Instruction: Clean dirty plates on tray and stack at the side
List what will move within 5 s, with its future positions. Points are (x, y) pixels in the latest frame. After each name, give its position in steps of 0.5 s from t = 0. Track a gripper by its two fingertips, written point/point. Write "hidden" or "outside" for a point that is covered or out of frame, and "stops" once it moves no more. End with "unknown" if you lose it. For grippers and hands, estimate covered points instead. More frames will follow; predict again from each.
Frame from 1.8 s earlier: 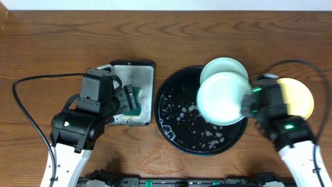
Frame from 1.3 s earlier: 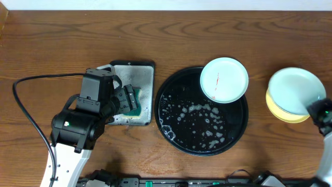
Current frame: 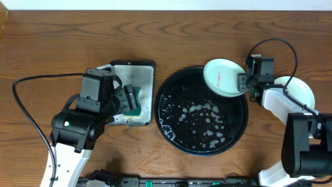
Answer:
mint green plate: (226, 78) (220, 83) (215, 89) (215, 89) (207, 105) (203, 114) stops
green and yellow sponge: (132, 103) (132, 103) (132, 103) (132, 103) (132, 103) (132, 103) (132, 103) (132, 104) (142, 105) (168, 104) (194, 110)
robot's left gripper: (110, 96)/(133, 91) (110, 96)/(133, 91) (110, 96)/(133, 91) (110, 96)/(133, 91) (110, 96)/(133, 91) (109, 105)/(133, 100) (122, 104)/(140, 100) (133, 103)/(134, 103) (132, 100)/(133, 99) (169, 104)/(171, 104) (201, 109)/(202, 109)
robot's right gripper: (240, 78)/(255, 78) (239, 83)/(239, 83) (230, 94)/(239, 94) (236, 93)/(236, 93) (231, 111)/(231, 111) (222, 109)/(230, 112) (226, 99)/(236, 98) (226, 105)/(236, 104) (230, 103)/(237, 103) (222, 109)/(227, 108) (223, 108)/(223, 108)

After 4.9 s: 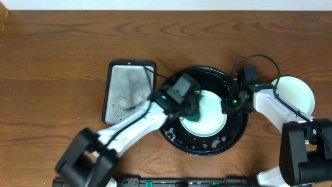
mint green plate: (203, 113) (202, 113) (200, 112) (200, 111) (200, 111) (200, 111) (200, 111) (205, 112) (207, 109) (204, 101) (202, 100)
green and yellow sponge: (193, 108) (200, 116) (189, 109) (194, 114) (194, 116) (174, 104) (154, 93) (135, 103) (132, 104) stops
robot's left gripper: (196, 107)/(197, 107) (198, 116)/(199, 116) (183, 108)/(184, 108) (213, 116)/(214, 116) (188, 114)/(189, 114) (176, 101)/(177, 101) (155, 88)/(157, 88) (124, 99)/(134, 97) (118, 94)/(134, 91) (113, 95)/(135, 90) (114, 95)/(136, 90)
robot's right gripper: (223, 108)/(223, 108) (223, 109)/(223, 109) (220, 111)/(220, 111) (221, 111)/(221, 111) (221, 111)/(221, 111) (220, 111)/(220, 111) (221, 111)/(221, 111) (229, 108)/(229, 108) (230, 104)/(230, 104) (224, 102)/(224, 102) (221, 102)/(221, 102)

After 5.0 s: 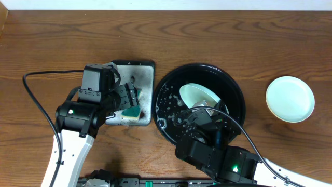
mint green plate: (202, 100) (204, 101) (205, 101) (206, 101) (206, 101) (206, 101) (219, 98) (260, 84) (283, 94) (287, 97) (287, 97)
robot's right gripper: (221, 102)/(221, 102) (221, 102)/(221, 102) (221, 102)/(221, 102) (222, 101)/(222, 101) (222, 101)/(222, 101) (223, 101)/(223, 101) (240, 95)/(240, 95) (284, 92)/(284, 92) (308, 117)/(308, 117) (287, 84)/(294, 94) (230, 111)/(248, 102)

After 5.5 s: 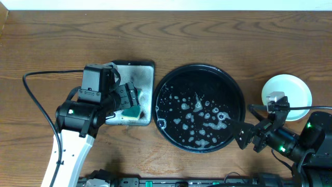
robot's left gripper: (113, 95)/(136, 90) (113, 95)/(136, 90) (113, 95)/(136, 90) (113, 95)/(136, 90) (113, 95)/(135, 90) (90, 99)/(114, 97) (92, 102)/(115, 102) (98, 103)/(120, 103) (99, 107)/(120, 105) stops

